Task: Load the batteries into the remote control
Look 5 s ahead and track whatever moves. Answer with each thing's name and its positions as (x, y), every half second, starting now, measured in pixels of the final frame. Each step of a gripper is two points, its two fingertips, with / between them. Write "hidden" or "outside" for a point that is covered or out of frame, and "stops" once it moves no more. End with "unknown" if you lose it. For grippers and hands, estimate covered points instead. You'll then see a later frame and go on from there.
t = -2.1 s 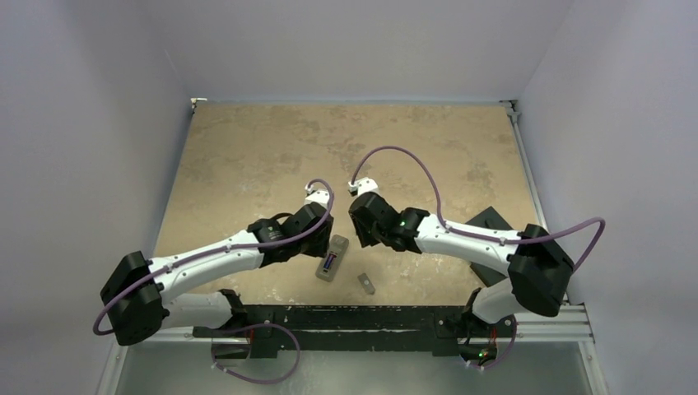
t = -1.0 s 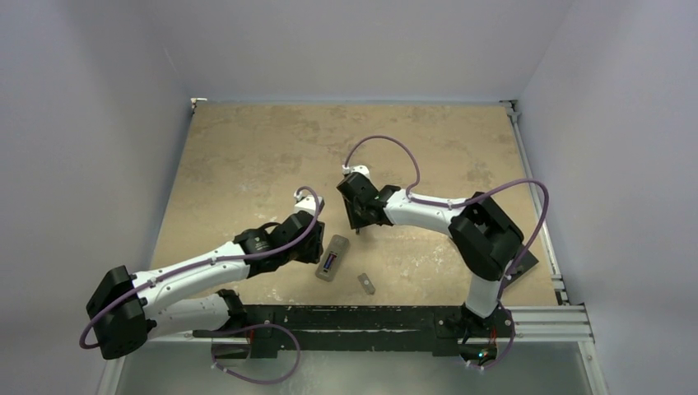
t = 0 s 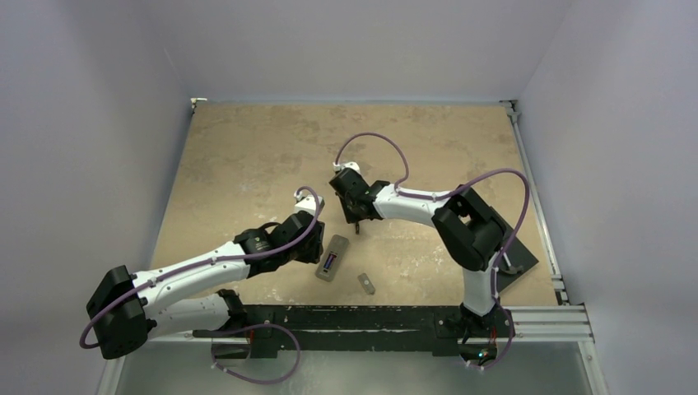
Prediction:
robot's left gripper: (312, 247)/(322, 250) (312, 248)/(321, 250) (313, 248)/(322, 250) (314, 259)/(326, 261) (330, 278)/(343, 278) (343, 281)/(357, 281) (341, 272)/(354, 272) (335, 268)/(350, 268) (320, 258)/(336, 258) (314, 256)/(331, 256) (311, 254)/(328, 254)
robot's right gripper: (351, 215)/(355, 214) (355, 219)/(359, 218) (362, 226)/(365, 225) (367, 235)/(372, 234) (371, 233)/(379, 231) (376, 238)/(385, 236) (375, 239)/(388, 236) (370, 245)/(383, 239) (361, 243)/(372, 237) (361, 241)/(369, 236) (364, 239)/(364, 239)

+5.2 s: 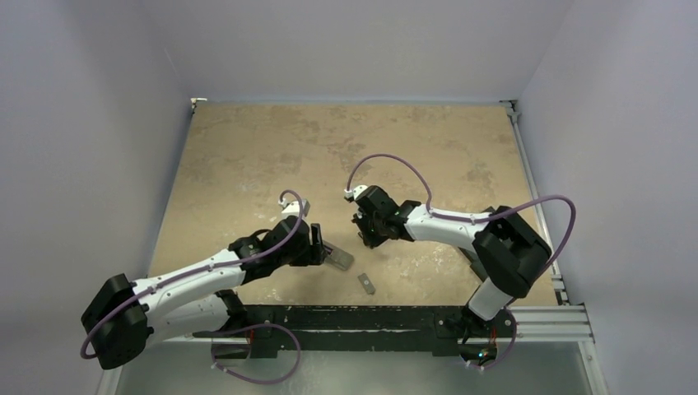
small dark battery: (362, 238) (347, 241) (332, 245) (325, 248) (324, 249) hidden hidden hidden hidden hidden hidden
robot's left gripper: (308, 253)/(325, 253) (298, 242)/(317, 240) (292, 243)/(311, 240) (287, 244)/(307, 241) (287, 245)/(307, 242) (287, 245)/(307, 242) (287, 245)/(307, 242) (287, 245)/(307, 242) (287, 246)/(307, 242) (289, 246)/(310, 242) (293, 242)/(312, 240)
robot's right gripper: (366, 241)/(366, 241) (357, 244)/(357, 244) (339, 247)/(339, 247) (333, 251)/(333, 251) (332, 253)/(332, 253) (330, 255)/(331, 254) (328, 254)/(331, 252) (326, 254)/(329, 251) (326, 254)/(331, 249) (330, 248)/(336, 242) (346, 259)/(347, 259)

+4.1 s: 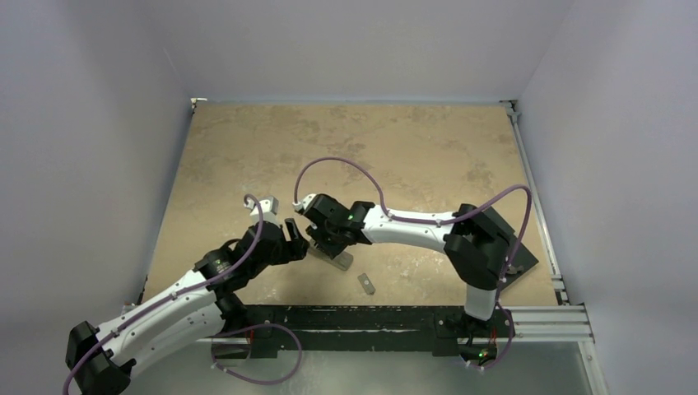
robot's left gripper: (287, 246)/(307, 243) (290, 245)/(311, 242) (293, 239)/(310, 237) (301, 235)/(312, 234) (305, 239)/(316, 237) (304, 241)/(317, 239) (305, 250)/(317, 247) (307, 257)/(316, 254) stops
robot's right gripper: (327, 252)/(332, 247) (334, 250)/(340, 244) (343, 265)/(343, 265) (335, 280)/(335, 280) (339, 272)/(339, 272) (345, 265)/(345, 265) (349, 259)/(349, 259) (334, 251)/(340, 247) stops

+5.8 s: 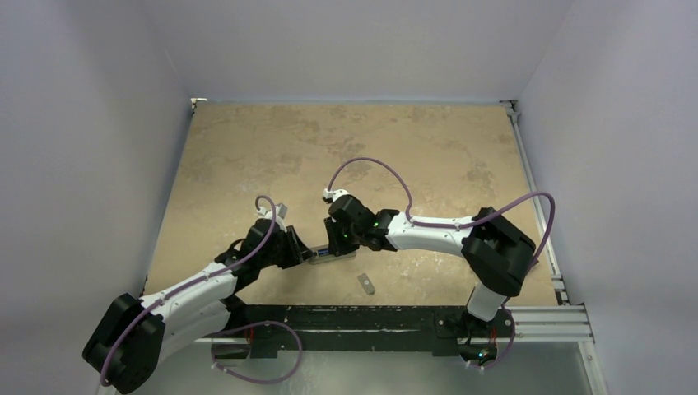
robot's right gripper: (330, 250)/(334, 248) (330, 249)/(333, 248) (330, 250)/(332, 249) (330, 252)/(332, 251) (325, 254)/(327, 252) (324, 254)/(327, 253) (324, 253)/(328, 250) (333, 255)/(340, 250) (347, 266)/(359, 258) (369, 286)/(381, 279) (366, 293)/(378, 286)

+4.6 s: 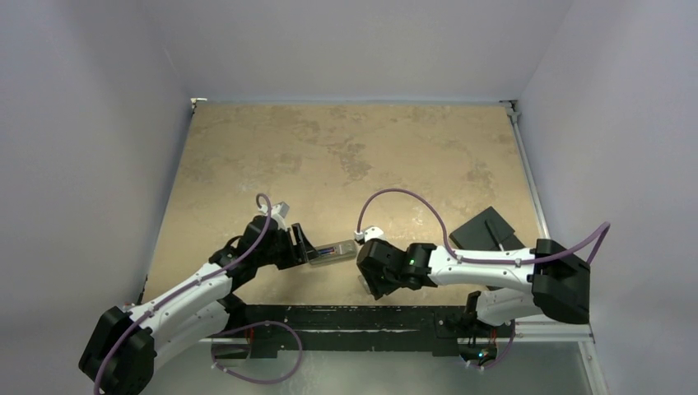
grey battery cover: (366, 284) hidden hidden hidden hidden hidden hidden (345, 284) (342, 284) (340, 283) hidden
robot's left gripper: (306, 258)/(319, 254) (306, 259)/(319, 255) (306, 259)/(319, 255) (306, 259)/(319, 255) (306, 259)/(319, 255) (307, 260)/(321, 257) (318, 273)/(330, 270) (335, 278)/(341, 276) stops
robot's right gripper: (371, 291)/(383, 284) (366, 294)/(377, 287) (368, 297)/(375, 292) (368, 295)/(374, 291) (367, 293)/(372, 290) (367, 291)/(370, 289) (362, 290)/(365, 288) (351, 291)/(353, 288) (348, 293)/(350, 290) (343, 297)/(354, 285) (339, 294)/(350, 278)

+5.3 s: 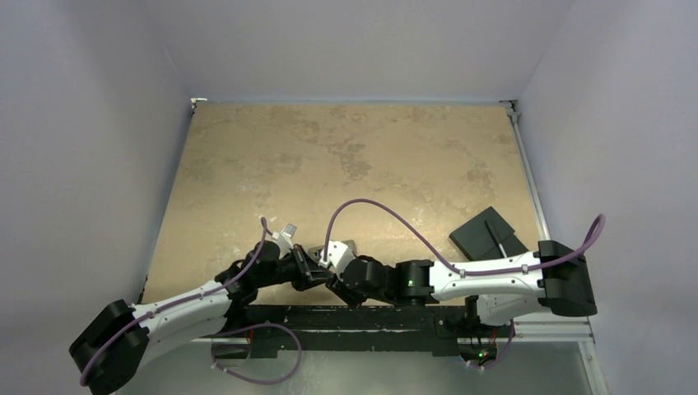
robot's right gripper: (337, 292)/(346, 277) (333, 291)/(341, 276) (340, 285)/(346, 275) (342, 283)/(343, 281) (344, 280)/(344, 279) (348, 282)/(349, 281) (352, 282)/(352, 282) (348, 293)/(348, 293) (346, 298)/(346, 297) stops

